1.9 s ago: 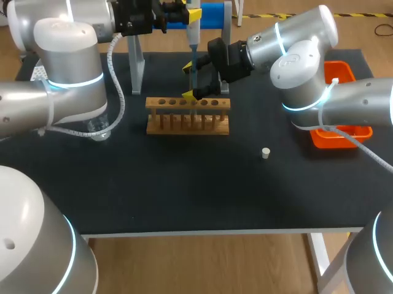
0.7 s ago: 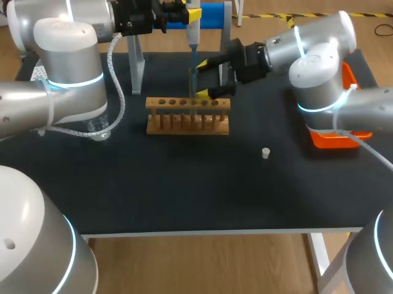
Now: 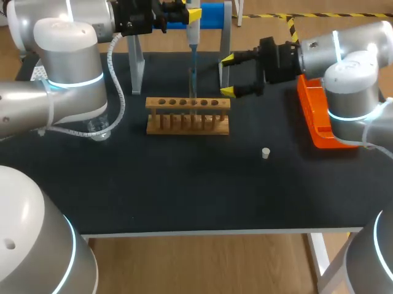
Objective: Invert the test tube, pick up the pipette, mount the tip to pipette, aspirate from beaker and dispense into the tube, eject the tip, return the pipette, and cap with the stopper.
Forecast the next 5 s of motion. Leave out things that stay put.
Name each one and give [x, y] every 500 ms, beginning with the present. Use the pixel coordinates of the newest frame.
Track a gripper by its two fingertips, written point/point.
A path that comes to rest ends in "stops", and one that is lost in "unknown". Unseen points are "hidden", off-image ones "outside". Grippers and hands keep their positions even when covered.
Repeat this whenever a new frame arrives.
robot's right gripper: [219, 91]/[219, 66] [235, 67]/[236, 45] [246, 26]/[247, 23] outside outside outside outside outside outside outside outside

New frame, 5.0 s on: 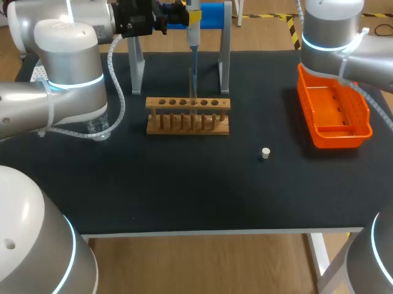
robot's right gripper: outside outside outside outside outside [239, 53]/[239, 24] [219, 81]/[218, 57] [204, 86]/[203, 63] [193, 91]/[193, 69] [186, 93]/[187, 71] [182, 95]/[184, 73]

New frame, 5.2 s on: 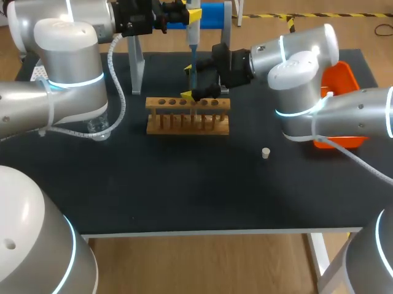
white and blue pipette with tip: [193, 34] [193, 34] [193, 34] [193, 33] [193, 32] [193, 28] [194, 24] [195, 19] [196, 13] [185, 13] [156, 44]
robot's left gripper: [198, 6]/[201, 11] [198, 6]/[201, 11] [198, 6]/[201, 11] [198, 6]/[201, 11] [198, 4]/[201, 8] outside/[201, 5] outside/[203, 1] outside outside outside [158, 14]/[163, 20]

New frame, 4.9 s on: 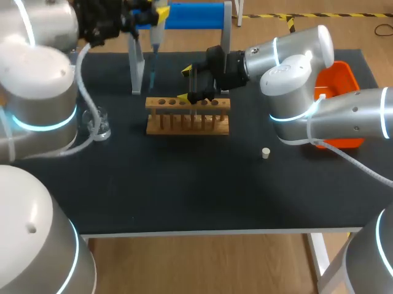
white and blue pipette with tip: [157, 34] [154, 82] [172, 93] [190, 93] [194, 92] stops
robot's left gripper: [163, 2]/[168, 8] [155, 57]/[160, 64] [176, 72]/[179, 80] [199, 71]/[201, 78] stops
robot's right gripper: [177, 98]/[180, 76] [177, 98]/[180, 76] [177, 98]/[180, 76] [177, 98]/[180, 76] [179, 98]/[182, 76] [194, 97]/[198, 75] [207, 99]/[209, 73] [221, 103]/[222, 77] [219, 110]/[217, 84] [207, 107]/[204, 80] [194, 102]/[192, 79]

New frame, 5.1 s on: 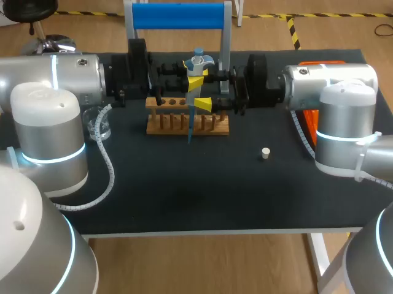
white and blue pipette with tip: [194, 92] [194, 92] [194, 92] [194, 92] [195, 92] [201, 91] [236, 74] [271, 66] [274, 67] [286, 64] [331, 51]
robot's left gripper: [201, 70]/[203, 77] [201, 70]/[203, 77] [201, 70]/[203, 77] [201, 70]/[203, 78] [201, 70]/[203, 78] [199, 63]/[206, 85] stops
robot's right gripper: [192, 101]/[190, 80] [185, 99]/[183, 84] [183, 97]/[182, 85] [181, 95]/[180, 87] [182, 94]/[182, 87] [189, 93]/[188, 86] [225, 76]/[224, 69] [260, 69]/[259, 61] [262, 69]/[261, 61] [273, 66]/[272, 58] [320, 49]/[319, 42]

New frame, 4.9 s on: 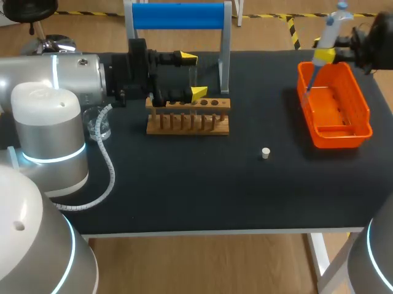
white and blue pipette with tip: [324, 53] [359, 44] [364, 47] [369, 50] [375, 53] stops
robot's left gripper: [198, 61]/[207, 87] [198, 61]/[207, 87] [198, 61]/[207, 87] [198, 61]/[207, 87] [198, 61]/[207, 87] [198, 61]/[207, 87] [198, 61]/[207, 87] [209, 50]/[219, 76] [244, 28]/[256, 51] [293, 13]/[306, 35] [314, 13]/[324, 30]
robot's right gripper: [311, 52]/[310, 45] [349, 40]/[348, 34] [365, 39]/[362, 33] [367, 46]/[364, 40] [367, 51]/[364, 45] stops

